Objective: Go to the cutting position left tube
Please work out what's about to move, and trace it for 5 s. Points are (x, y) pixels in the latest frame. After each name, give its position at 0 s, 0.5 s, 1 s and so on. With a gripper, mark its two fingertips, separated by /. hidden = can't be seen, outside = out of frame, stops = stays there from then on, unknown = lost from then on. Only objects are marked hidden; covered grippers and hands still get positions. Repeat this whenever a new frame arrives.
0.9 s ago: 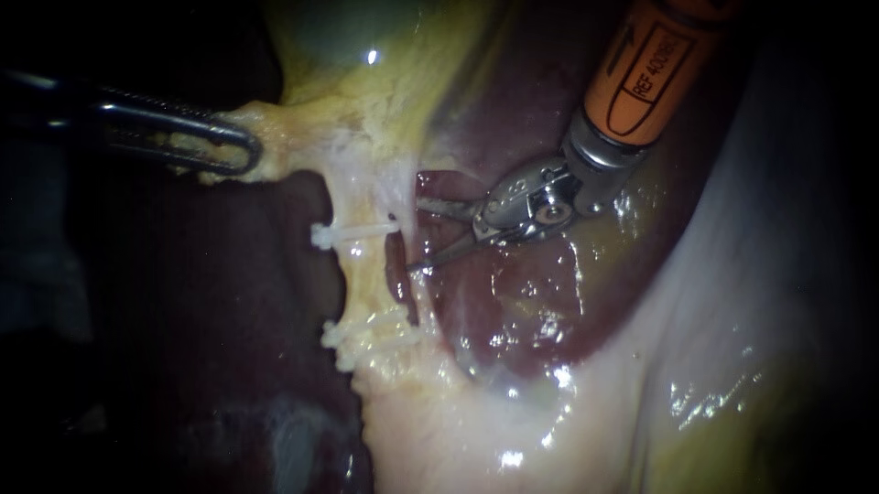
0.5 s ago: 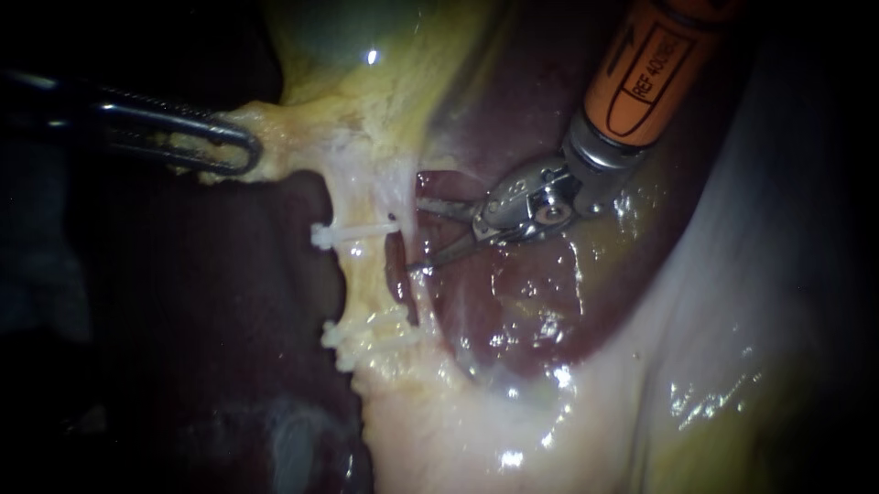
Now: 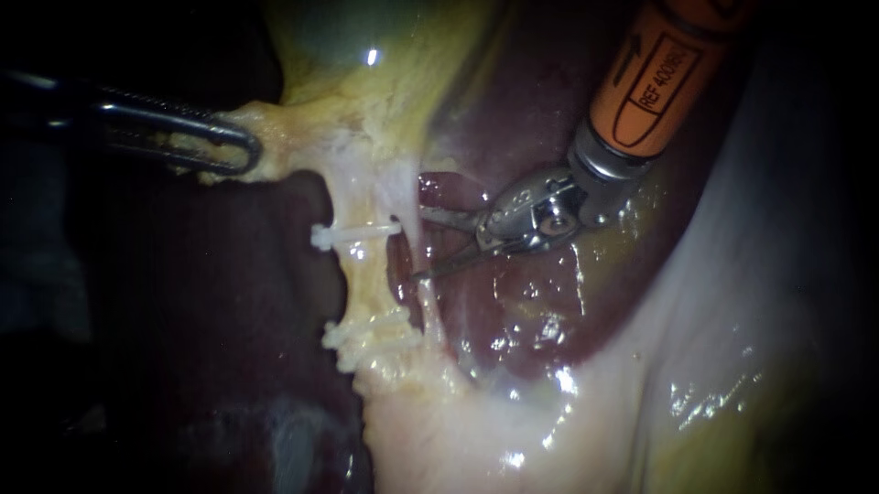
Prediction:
pale duct with white clips: (365, 280) (365, 280) (365, 280) (365, 280) (365, 280) (365, 280) (365, 280) (362, 281) (357, 285) (352, 291) (353, 294)
right gripper: (412, 211)/(413, 277) (432, 231)/(431, 301) (442, 254)/(439, 328) (423, 261)/(418, 336) (398, 259)/(393, 327) (382, 262)/(370, 320) (360, 262)/(344, 315) (319, 257)/(308, 310) (283, 265)/(281, 321) (265, 284)/(275, 342) (264, 285)/(279, 344)

